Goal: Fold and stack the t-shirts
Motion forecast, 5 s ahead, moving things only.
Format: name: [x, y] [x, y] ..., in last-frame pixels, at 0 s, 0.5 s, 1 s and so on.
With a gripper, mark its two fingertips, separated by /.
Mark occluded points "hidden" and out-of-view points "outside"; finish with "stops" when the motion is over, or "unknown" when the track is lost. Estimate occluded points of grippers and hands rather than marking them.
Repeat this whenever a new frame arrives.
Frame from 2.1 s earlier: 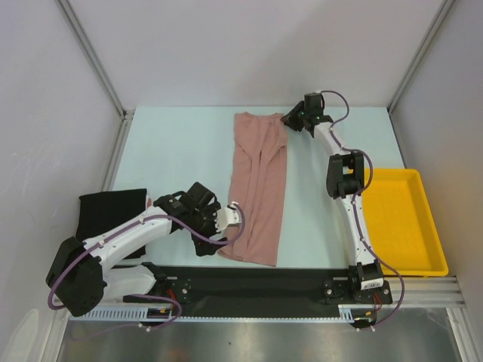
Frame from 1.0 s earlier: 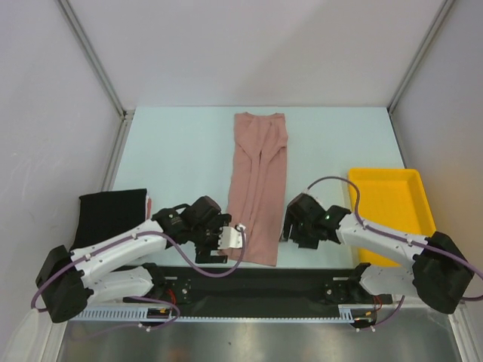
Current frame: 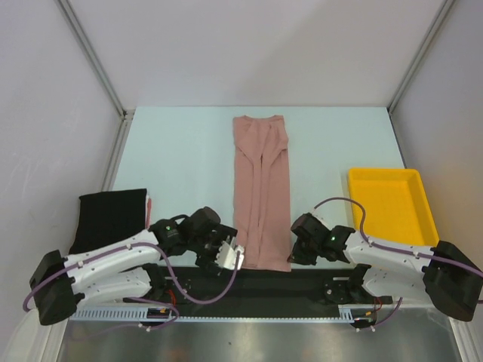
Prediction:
pink t-shirt: [262, 194] [262, 194] [262, 194] [262, 175] [262, 166] stops
robot's left gripper: [228, 237]/[219, 262] [237, 253]/[228, 266] [235, 261]/[235, 261] [242, 215]/[242, 215] [242, 179]/[242, 179] [241, 172]/[241, 172] [237, 146]/[245, 156] [245, 195]/[249, 204] [236, 195]/[240, 209] [239, 203]/[238, 221] [241, 209]/[241, 209]
robot's right gripper: [289, 260]/[289, 260] [286, 260]/[290, 262] [289, 260]/[289, 260] [290, 205]/[290, 205] [287, 175]/[287, 175] [285, 171]/[285, 171] [292, 157]/[302, 161] [284, 204]/[291, 206] [286, 206]/[295, 209] [285, 210]/[290, 212] [287, 211]/[287, 211]

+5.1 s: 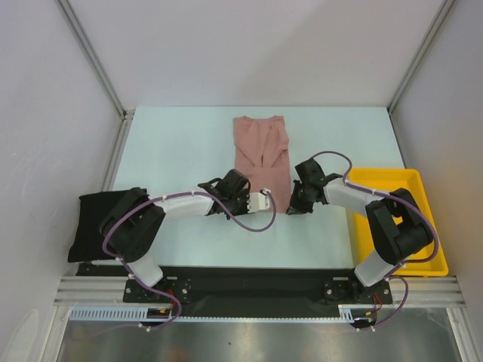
pink t-shirt: [262, 164] [265, 195] [264, 201] [265, 196] [266, 192] [266, 192] [266, 192] [265, 192] [259, 196] [221, 212] [188, 222]
robot's left gripper: [240, 210]/[240, 210] [228, 231]/[228, 231] [229, 213]/[229, 213] [239, 172]/[239, 172] [241, 166]/[241, 166] [220, 155]/[233, 162] [228, 181]/[245, 183] [246, 184]/[248, 184] [237, 189]/[237, 189] [198, 203]/[198, 203] [170, 206]/[170, 206]
robot's right gripper: [288, 212]/[288, 212] [286, 245]/[286, 245] [296, 221]/[296, 221] [298, 180]/[298, 180] [296, 171]/[296, 171] [296, 163]/[307, 168] [298, 190]/[312, 196] [302, 186]/[316, 192] [309, 189]/[323, 195] [313, 191]/[327, 198] [314, 192]/[328, 198]

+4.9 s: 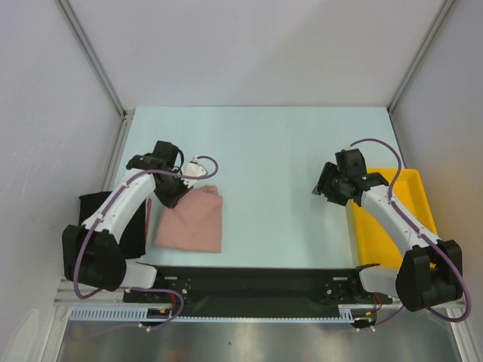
pink t-shirt: [192, 221] [161, 228] [138, 229] [124, 227] [116, 224] [112, 223] stops
robot's left gripper: [174, 206]/[174, 206] [149, 208]/[149, 208] [129, 206]/[129, 206] [107, 199]/[107, 199] [99, 198]/[99, 198] [90, 208]/[90, 208] [88, 210]/[88, 210] [70, 195]/[88, 201] [86, 192]/[88, 193] [97, 199]/[97, 199] [85, 194]/[85, 194]

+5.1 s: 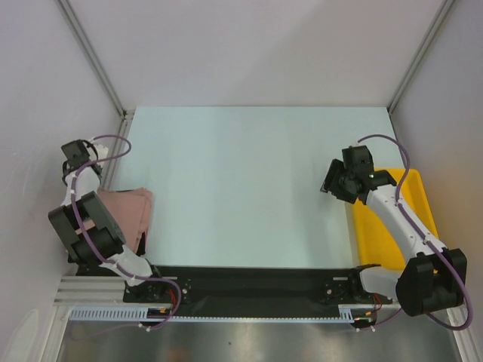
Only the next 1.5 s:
robot's left gripper: [81, 189]/[81, 189] [144, 146]/[166, 163] [154, 189]/[177, 206] [158, 199]/[180, 216]
robot's right gripper: [323, 189]/[338, 196] [329, 181]/[352, 190] [333, 180]/[357, 189] [332, 184]/[356, 192]

